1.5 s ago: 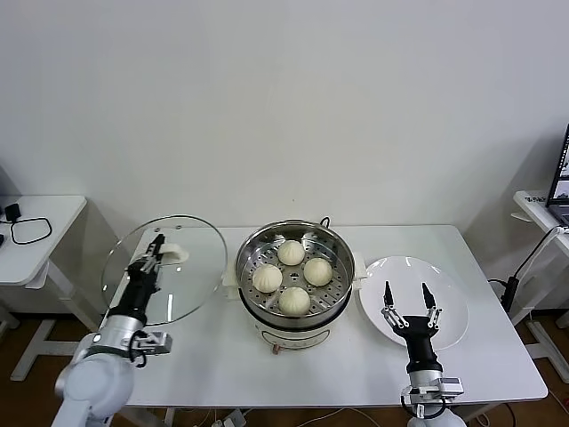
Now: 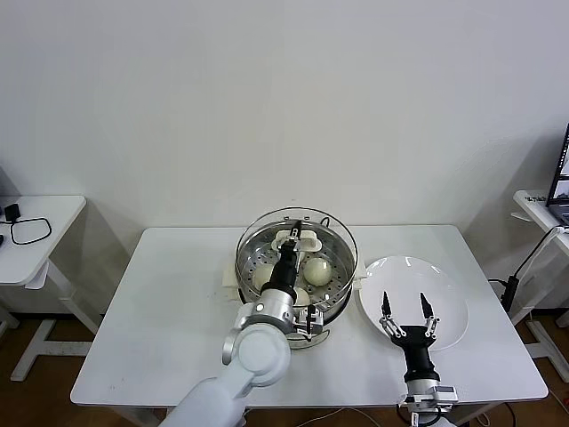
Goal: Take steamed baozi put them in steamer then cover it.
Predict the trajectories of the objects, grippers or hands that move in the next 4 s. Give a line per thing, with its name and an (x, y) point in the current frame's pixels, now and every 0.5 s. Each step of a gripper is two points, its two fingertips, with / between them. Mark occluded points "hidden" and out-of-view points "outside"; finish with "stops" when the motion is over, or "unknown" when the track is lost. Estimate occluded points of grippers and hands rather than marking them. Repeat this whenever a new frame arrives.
robot's left gripper: (304, 219)/(304, 222) (303, 226)/(303, 230) (304, 230)/(304, 233) (304, 232)/(304, 236) (301, 230)/(301, 240) (284, 227)/(292, 253) (222, 226)/(262, 248) (182, 260)/(225, 269) (172, 275)/(214, 280)
robot's right gripper: (440, 293)/(403, 289) (440, 292)/(403, 289) (440, 292)/(402, 289) (437, 292)/(399, 289) (436, 291)/(399, 289) (437, 290)/(400, 288) (439, 289)/(401, 286) (441, 283)/(402, 280) (441, 280)/(402, 278)

